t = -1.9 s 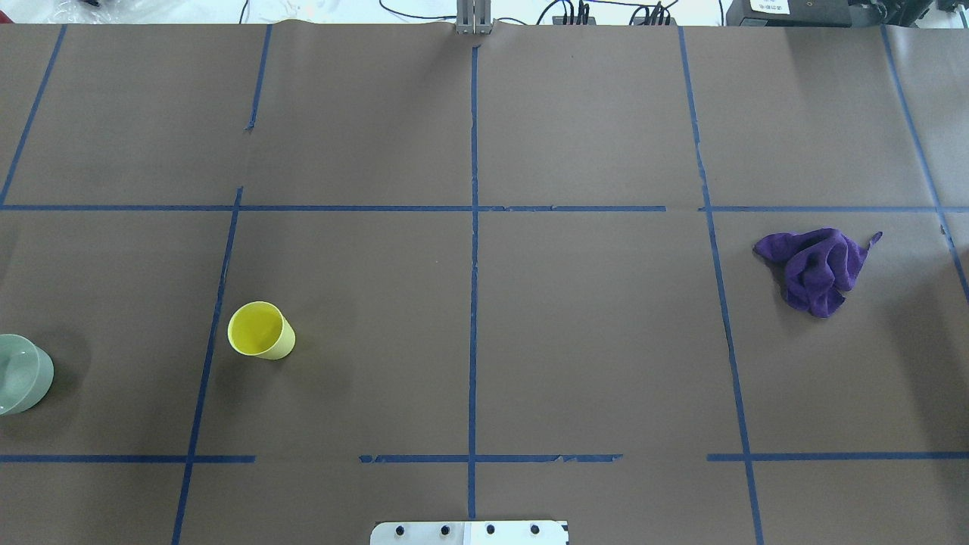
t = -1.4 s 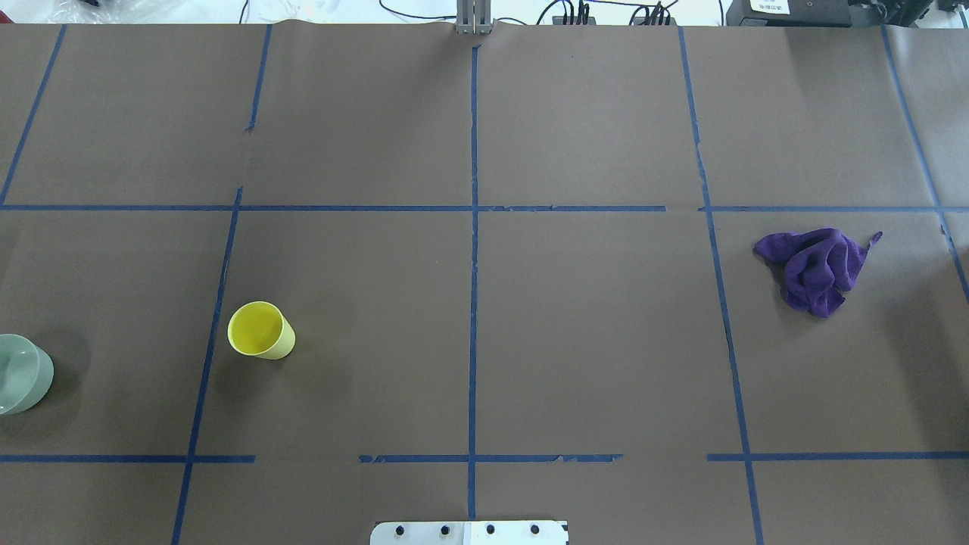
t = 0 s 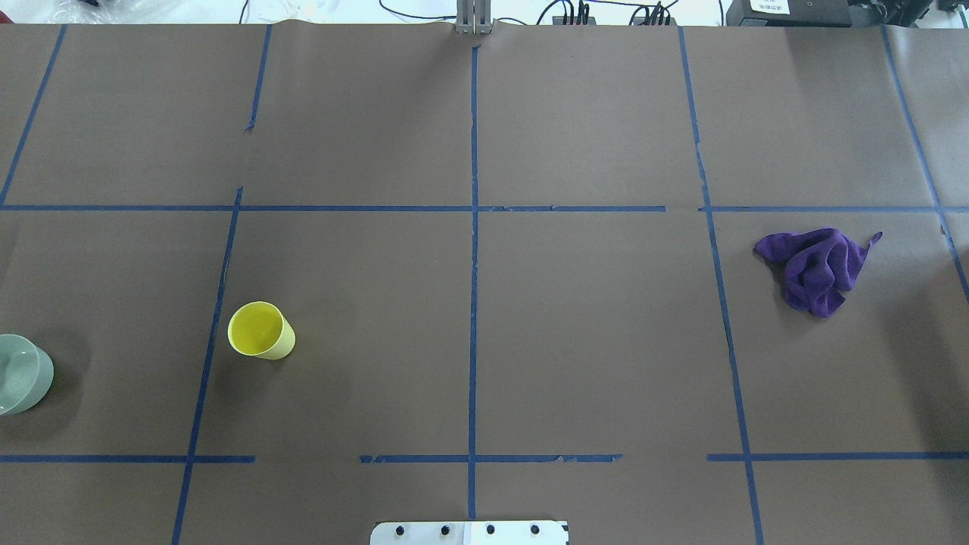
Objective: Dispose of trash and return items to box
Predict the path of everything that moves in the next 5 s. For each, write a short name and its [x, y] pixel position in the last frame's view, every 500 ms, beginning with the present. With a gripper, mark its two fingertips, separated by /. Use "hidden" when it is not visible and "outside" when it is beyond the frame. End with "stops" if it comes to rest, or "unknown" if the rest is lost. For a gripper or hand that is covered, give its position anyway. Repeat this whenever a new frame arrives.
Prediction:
yellow cup: [262, 330] [262, 330] [262, 330] [262, 330] [262, 330] [265, 327] [232, 306] [100, 251] hidden hidden hidden
left gripper: outside outside [196, 228]/[196, 235] [223, 267]/[224, 275] [243, 301]/[242, 308] [245, 317]/[240, 324] [205, 303]/[202, 309] [72, 241]/[67, 247] outside outside outside

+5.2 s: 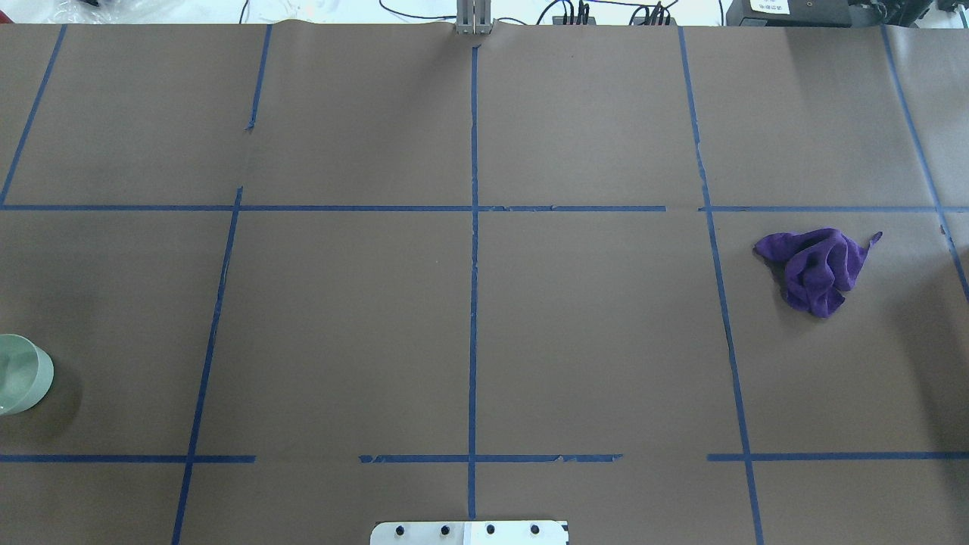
purple cloth: [818, 268] [818, 268] [818, 268] [818, 268] [818, 268] [818, 268] [817, 268] [815, 268] [871, 244] [918, 224] hidden
right gripper: outside outside outside outside outside [879, 225]/[884, 232] [821, 236]/[831, 244] [807, 254]/[813, 260] [880, 224]/[885, 230] [942, 198]/[946, 204] outside

